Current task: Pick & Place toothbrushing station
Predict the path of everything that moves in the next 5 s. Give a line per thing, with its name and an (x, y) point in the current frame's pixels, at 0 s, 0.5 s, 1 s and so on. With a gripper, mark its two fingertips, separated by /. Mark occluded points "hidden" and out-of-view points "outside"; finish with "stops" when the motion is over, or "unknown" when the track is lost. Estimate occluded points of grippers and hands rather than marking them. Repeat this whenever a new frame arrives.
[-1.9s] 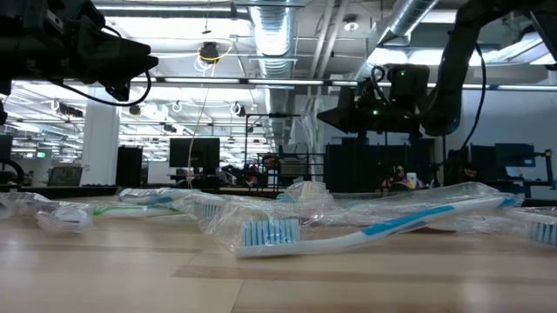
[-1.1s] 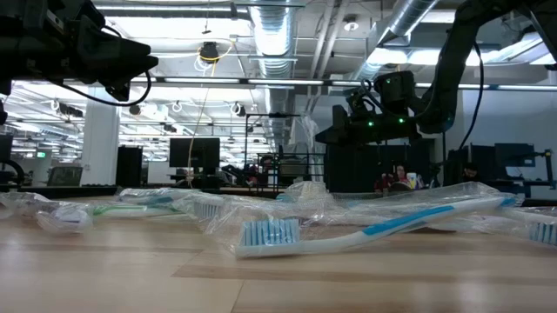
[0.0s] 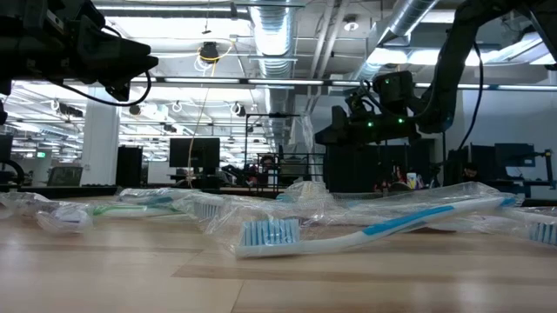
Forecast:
robot's right gripper: (313, 137)/(316, 140) (312, 137)/(317, 140) (315, 129)/(319, 133) (332, 130)/(336, 134) (341, 127)/(344, 130) (340, 123)/(338, 127) (347, 110)/(338, 111) (349, 106)/(338, 105) (327, 135)/(311, 131) (330, 177)/(309, 171) (328, 178)/(307, 172)

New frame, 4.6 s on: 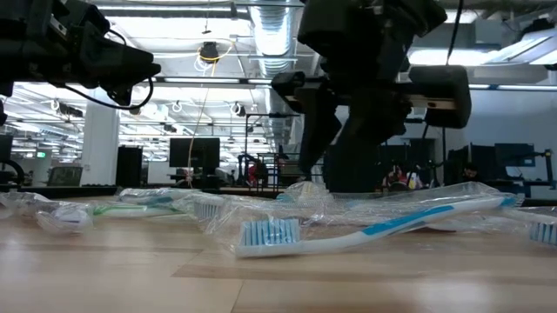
wrapped pink and white toothbrush: (348, 203) (348, 203) (346, 204) (345, 205) (344, 206) (343, 208) (334, 202) (310, 178) (305, 153) (320, 111) (320, 65)
wrapped blue and white toothbrush: (376, 228) (376, 228) (376, 228) (376, 228) (376, 228) (378, 228) (387, 230) stops
robot's right gripper: (327, 178)/(306, 172) (327, 178)/(306, 171) (323, 204)/(302, 196) (323, 203)/(301, 196) (322, 203)/(300, 195) (314, 219)/(304, 215) (304, 206)/(303, 205) (289, 182)/(288, 182) (278, 145)/(278, 145) (297, 105)/(297, 105) (302, 49)/(302, 49)

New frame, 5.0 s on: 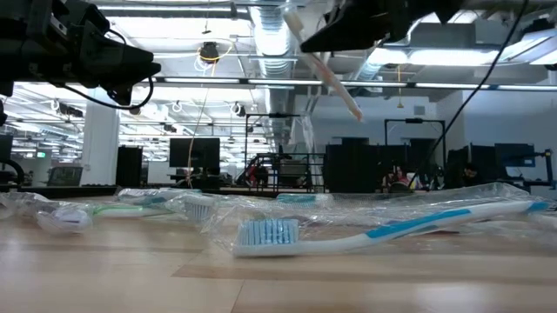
wrapped pink and white toothbrush: (320, 65) (319, 76) (323, 78) (330, 78) (329, 90) (326, 97) (323, 95) (322, 97) (321, 100) (320, 104) (318, 107)
robot's right gripper: (302, 49)/(302, 49) (302, 57)/(302, 57) (311, 55)/(311, 55) (328, 51)/(328, 51) (327, 71)/(327, 71) (324, 81)/(324, 81) (323, 81)/(323, 81) (321, 85)/(321, 85) (321, 89)/(321, 89) (317, 89)/(317, 89) (316, 93)/(316, 93)

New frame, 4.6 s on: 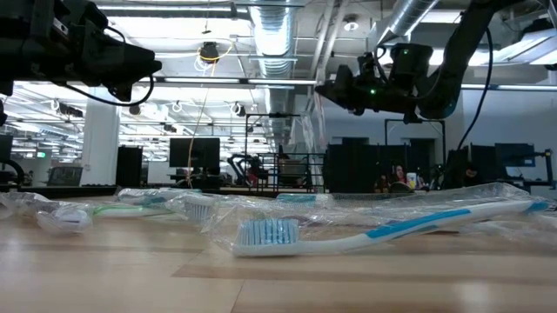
wrapped pink and white toothbrush: (319, 104) (317, 108) (315, 112) (307, 125) (305, 126) (305, 126) (305, 127) (310, 134) (311, 138) (312, 143) (308, 152)
robot's right gripper: (317, 90)/(317, 90) (316, 92)/(316, 92) (311, 95)/(311, 95) (304, 110)/(304, 110) (302, 111)/(302, 111) (302, 111)/(302, 111) (302, 112)/(302, 112) (306, 123)/(306, 123) (309, 129)/(309, 129) (312, 132)/(312, 132) (323, 140)/(323, 141)

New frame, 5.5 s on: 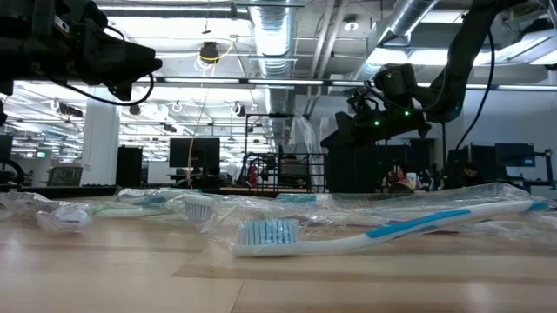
robot's right gripper: (322, 144)/(324, 144) (319, 141)/(321, 142) (324, 139)/(328, 141) (345, 155)/(350, 159) (357, 156)/(358, 160) (352, 151)/(353, 156) (343, 162)/(345, 165) (334, 205)/(337, 207) (326, 206)/(329, 207) (328, 208)/(332, 208) (322, 201)/(327, 201)

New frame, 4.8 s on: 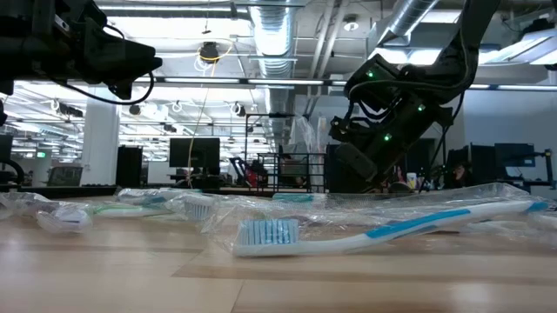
small teal toothpaste tube: (300, 199) (300, 199) (295, 199) (285, 198) (280, 198) (269, 190) (259, 175) (237, 143) (231, 134) (230, 132) (229, 130)
robot's left gripper: (162, 63)/(156, 55) (162, 63)/(156, 55) (162, 63)/(156, 55) (162, 63)/(156, 55) (168, 80)/(165, 73) (198, 94)/(196, 89) (229, 122)/(229, 123) (231, 109)/(231, 115) (220, 110)/(218, 118) (217, 116)/(214, 129) (212, 121)/(209, 134)
robot's right gripper: (327, 206)/(332, 205) (321, 200)/(326, 200) (305, 215)/(309, 213) (307, 212)/(310, 211) (298, 205)/(300, 204) (289, 193)/(291, 193) (276, 178)/(279, 179) (254, 148)/(257, 150) (249, 137)/(252, 140) (248, 136)/(251, 139) (245, 132)/(248, 136)

